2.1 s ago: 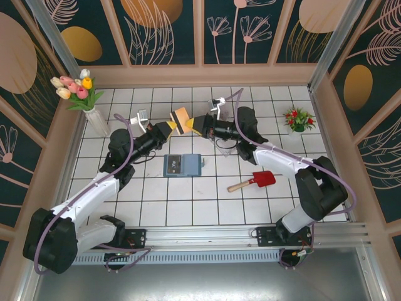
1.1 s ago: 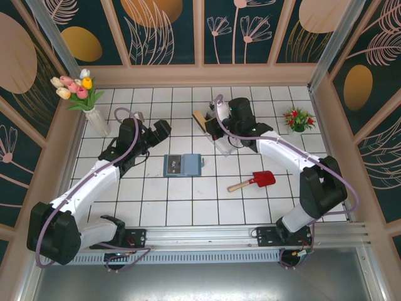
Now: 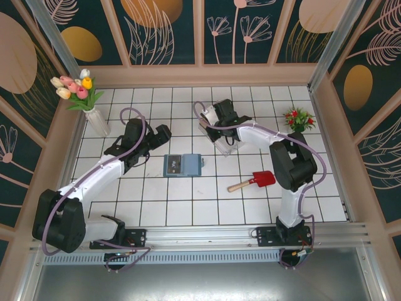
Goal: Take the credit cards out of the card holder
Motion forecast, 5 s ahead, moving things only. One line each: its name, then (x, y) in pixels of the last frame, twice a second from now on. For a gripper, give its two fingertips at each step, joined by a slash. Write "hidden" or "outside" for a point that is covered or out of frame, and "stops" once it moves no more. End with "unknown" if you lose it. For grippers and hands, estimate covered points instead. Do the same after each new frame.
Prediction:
robot's left gripper: (149, 140)/(166, 129) (150, 140)/(167, 129) (150, 140)/(168, 129) (152, 145)/(169, 136) (159, 155)/(167, 150) (162, 159)/(166, 156) (166, 161)/(167, 160) (165, 166)/(167, 165) (165, 166)/(167, 165) (168, 157)/(169, 156) (169, 160)/(169, 160)
robot's right gripper: (219, 127)/(220, 126) (223, 124)/(223, 124) (221, 125)/(223, 123) (218, 117)/(226, 113) (200, 135)/(209, 135) (186, 154)/(193, 155) (188, 158)/(192, 159) (187, 159)/(190, 160) stops

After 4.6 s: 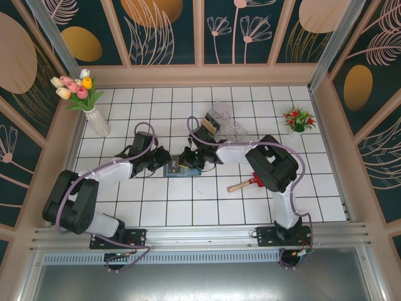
black VIP card: (174, 164) (175, 164) (175, 164) (175, 164) (176, 164) (177, 164) (182, 160) (190, 145) (191, 130) (189, 127) (187, 121)
robot's left gripper: (169, 156)/(170, 155) (168, 160)/(169, 160) (168, 161)/(169, 160) (167, 161)/(169, 160) (167, 161)/(169, 160) (168, 161)/(169, 160) (167, 161)/(169, 160) (163, 149)/(173, 143) (174, 130)/(184, 123) (185, 123)/(186, 122) (184, 115)/(184, 115)
robot's right gripper: (186, 159)/(188, 160) (186, 159)/(189, 160) (187, 160)/(189, 160) (190, 160)/(190, 160) (190, 161)/(193, 161) (188, 161)/(191, 162) (196, 156)/(196, 156) (200, 140)/(200, 140) (200, 127)/(200, 127) (197, 121)/(197, 121) (198, 114)/(199, 115)

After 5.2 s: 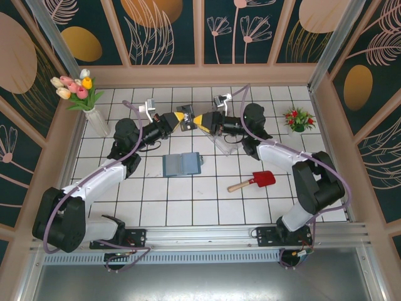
black VIP card: (186, 118) (188, 116) (200, 113) (208, 111) (211, 114) (212, 117) (213, 119) stops
robot's left gripper: (183, 114)/(183, 114) (181, 113)/(181, 113) (163, 130)/(173, 118) (156, 136)/(170, 124) (157, 138)/(171, 126) (158, 138)/(171, 126) (158, 138)/(172, 127) (158, 139)/(172, 127) (158, 139)/(172, 127) (158, 140)/(172, 128) (155, 155)/(169, 145)
robot's right gripper: (198, 111)/(198, 112) (196, 110)/(196, 111) (215, 109)/(216, 109) (224, 109)/(225, 109) (224, 112)/(225, 112) (226, 116)/(226, 116) (227, 119)/(227, 119) (227, 120)/(228, 120) (226, 120)/(226, 120) (224, 121)/(227, 119) (222, 114)/(232, 111)

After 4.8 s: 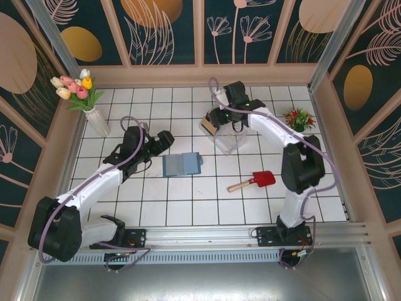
robot's left gripper: (156, 146)/(171, 135) (157, 162)/(169, 153) (163, 164)/(169, 159) (165, 167)/(170, 163) (168, 165)/(170, 163) (174, 160)/(174, 160) (174, 158)/(177, 156) (170, 157)/(174, 155) (168, 161)/(174, 157) (168, 163)/(174, 159) (168, 164)/(174, 160)
robot's right gripper: (223, 116)/(231, 112) (201, 128)/(210, 127) (191, 148)/(199, 148) (193, 157)/(201, 156) stops

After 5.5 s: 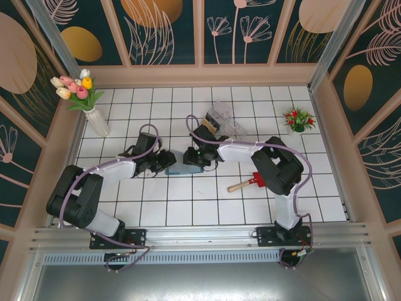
gold VIP card: hidden hidden hidden (187, 161) (189, 161) (190, 160) (190, 160) (187, 160) (181, 160) (177, 161) (177, 161)
robot's left gripper: (172, 161)/(176, 159) (183, 158)/(186, 156) (183, 158)/(187, 156) (180, 159)/(190, 154) (179, 154)/(184, 151) (178, 160)/(181, 158) (177, 161)/(180, 159) (176, 162)/(179, 159) (162, 153)/(165, 151) (160, 150)/(163, 148) (167, 160)/(169, 159)
robot's right gripper: (194, 157)/(200, 157) (199, 146)/(206, 147) (197, 148)/(204, 150) (199, 146)/(206, 147) (199, 146)/(206, 146) (200, 151)/(207, 152) (199, 153)/(205, 154) (193, 153)/(198, 153) (182, 150)/(188, 151) (179, 153)/(186, 154) (189, 153)/(194, 154)

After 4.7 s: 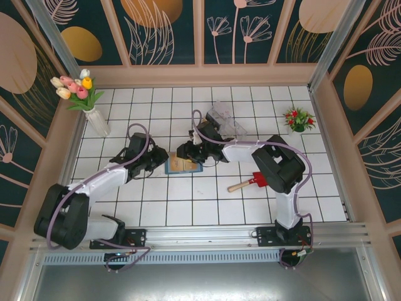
gold VIP card: (177, 161) (177, 161) (177, 162) (177, 162) (177, 162) (179, 162) (181, 162) (183, 162) (186, 160) (188, 151) (187, 137)
robot's left gripper: (165, 155)/(167, 153) (167, 160)/(169, 159) (166, 164)/(167, 163) (166, 164)/(167, 163) (166, 164)/(167, 163) (166, 164)/(167, 163) (166, 163)/(167, 162) (172, 155)/(173, 154) (172, 161)/(173, 160) (167, 152)/(176, 146) (181, 137)/(186, 132)
robot's right gripper: (183, 151)/(189, 152) (190, 152)/(194, 153) (189, 155)/(193, 155) (188, 155)/(192, 155) (187, 155)/(190, 156) (190, 156)/(191, 156) (194, 156)/(195, 156) (196, 153)/(196, 153) (198, 153)/(198, 153) (201, 143)/(202, 143) (198, 126)/(199, 126)

